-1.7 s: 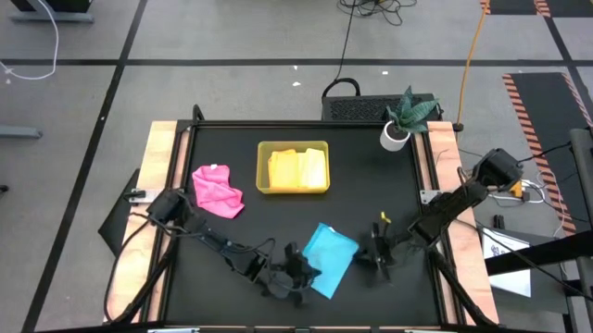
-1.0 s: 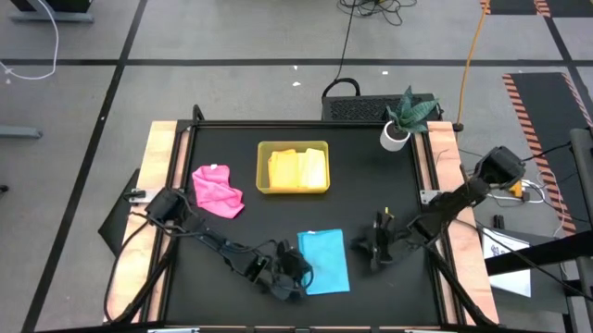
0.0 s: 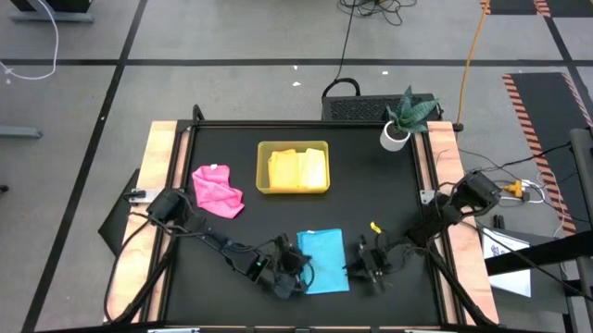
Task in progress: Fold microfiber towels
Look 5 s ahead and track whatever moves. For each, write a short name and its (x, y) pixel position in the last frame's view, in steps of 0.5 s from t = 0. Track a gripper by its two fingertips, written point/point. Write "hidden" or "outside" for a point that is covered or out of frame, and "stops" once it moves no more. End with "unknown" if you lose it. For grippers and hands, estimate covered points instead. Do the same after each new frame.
left gripper: (311, 256)/(309, 260) (301, 284)/(301, 292) (307, 284)/(308, 288) (309, 284)/(310, 287) (306, 283)/(306, 285) (305, 281)/(305, 283) (306, 279)/(305, 281) (307, 278)/(307, 283) (315, 264)/(316, 272) (325, 240)/(325, 247) (320, 237)/(318, 242)
right gripper: (343, 267)/(347, 276) (343, 279)/(349, 290) (343, 281)/(349, 292) (343, 281)/(349, 292) (343, 281)/(348, 292) (341, 278)/(346, 290) (339, 274)/(345, 287) (338, 259)/(341, 266) (338, 251)/(339, 254) (340, 252)/(341, 259) (342, 236)/(341, 246)

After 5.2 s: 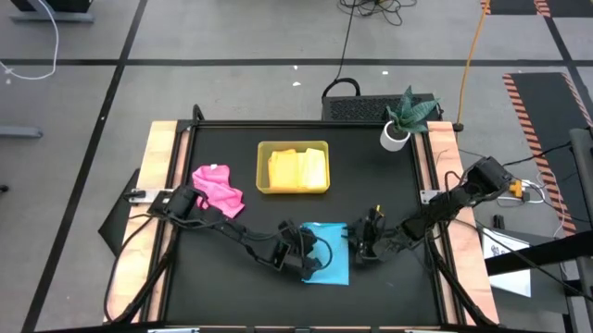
blue microfiber towel: (325, 253) (325, 253) (330, 261) (331, 267) (330, 266) (329, 265) (328, 265) (328, 270) (329, 280) (320, 271) (316, 269)
left gripper: (317, 238)/(315, 242) (324, 244)/(323, 249) (330, 248)/(329, 252) (329, 243)/(327, 248) (326, 241)/(324, 246) (325, 247)/(323, 252) (314, 250)/(312, 254) (310, 253)/(309, 257) (310, 256)/(309, 260) (307, 256)/(305, 260) (305, 256)/(303, 261)
right gripper: (343, 228)/(341, 237) (338, 237)/(338, 244) (344, 241)/(346, 249) (343, 264)/(347, 273) (340, 279)/(348, 288) (337, 286)/(352, 296) (333, 288)/(342, 295) (336, 292)/(342, 296) (341, 300)/(345, 302) (316, 263)/(319, 266) (312, 259)/(315, 262)

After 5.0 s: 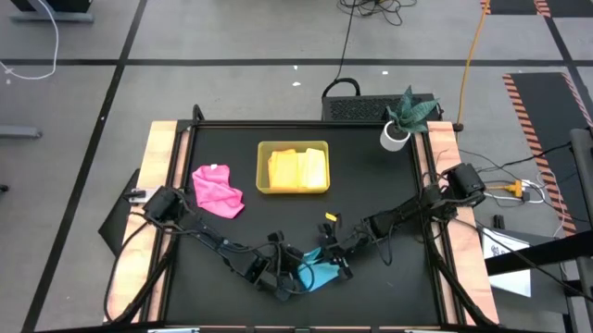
blue microfiber towel: (316, 269) (314, 265) (316, 260) (319, 256) (321, 252) (321, 247) (321, 244) (321, 246) stops
left gripper: (305, 256)/(303, 261) (300, 258)/(298, 262) (303, 259)/(301, 263) (306, 254)/(304, 257) (308, 243)/(306, 247) (316, 246)/(314, 250) (310, 238)/(308, 242) (306, 239)/(304, 242) (305, 236)/(305, 252) (308, 238)/(305, 247) (309, 239)/(306, 245)
right gripper: (312, 259)/(315, 262) (311, 254)/(313, 257) (311, 242)/(313, 249) (317, 234)/(318, 243) (327, 232)/(328, 239) (326, 234)/(329, 237) (327, 226)/(330, 229) (326, 230)/(328, 234) (317, 238)/(319, 245) stops

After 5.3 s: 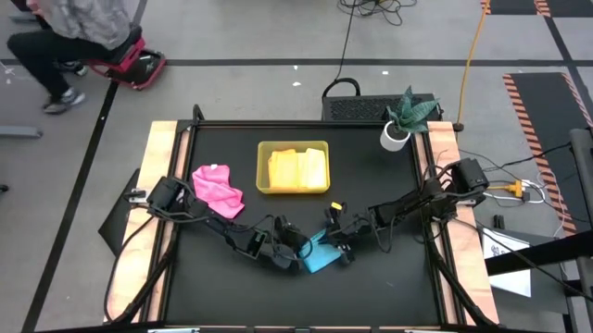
blue microfiber towel: (320, 251) (321, 254) (320, 253) (319, 252) (318, 251) (320, 257) (325, 256) (326, 254) (328, 252) stops
left gripper: (309, 239)/(306, 245) (310, 240)/(307, 246) (308, 240)/(305, 246) (305, 240)/(302, 247) (303, 240)/(300, 247) (311, 242)/(308, 248) (312, 244)/(309, 251) (310, 248)/(309, 251) (316, 244)/(314, 248) (314, 246)/(312, 251) (318, 254)/(317, 257)
right gripper: (317, 240)/(319, 243) (321, 250)/(322, 253) (319, 246)/(321, 249) (317, 243)/(319, 246) (315, 240)/(317, 242) (314, 241)/(317, 244) (317, 240)/(320, 242) (322, 237)/(324, 243) (326, 233)/(329, 243) (338, 236)/(340, 239) (342, 242)/(344, 246)

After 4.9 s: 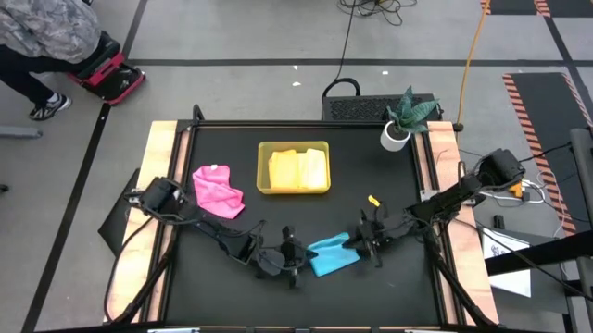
blue microfiber towel: (332, 254) (333, 253) (334, 252) (334, 252) (333, 252) (332, 247) (326, 244) (324, 242) (320, 240) stops
left gripper: (318, 253)/(316, 256) (321, 256)/(320, 259) (324, 259)/(323, 262) (317, 250)/(319, 257) (319, 252)/(319, 257) (314, 242)/(312, 247) (304, 228)/(302, 235) (312, 240)/(312, 245) stops
right gripper: (342, 244)/(344, 247) (341, 235)/(343, 242) (341, 227)/(343, 238) (344, 236)/(345, 241) (343, 241)/(345, 244) (341, 232)/(343, 240) (340, 231)/(341, 240) (341, 229)/(342, 238) (339, 238)/(341, 247) (334, 250)/(338, 261) (325, 253)/(330, 262)

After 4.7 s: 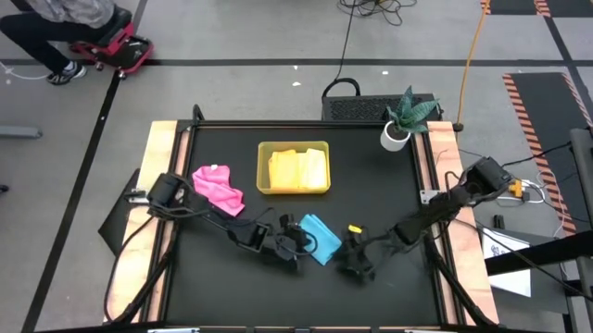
blue microfiber towel: (318, 239) (315, 239) (305, 233) (296, 163) (310, 152) (317, 142) (322, 144) (316, 158) (312, 163) (313, 172) (313, 172)
left gripper: (310, 240)/(309, 243) (309, 240)/(308, 244) (279, 244)/(278, 257) (270, 252)/(269, 258) (271, 253)/(270, 258) (272, 253)/(271, 257) (272, 253)/(271, 257) (273, 251)/(271, 255) (275, 251)/(273, 255) (276, 252)/(274, 256) (280, 251)/(278, 256)
right gripper: (333, 254)/(337, 265) (321, 252)/(325, 260) (314, 241)/(316, 245) (300, 170)/(302, 174) (311, 159)/(313, 163) (317, 149)/(318, 153) (324, 146)/(326, 150) (318, 168)/(319, 172) (312, 172)/(313, 176) (318, 174)/(319, 181) (311, 163)/(311, 175)

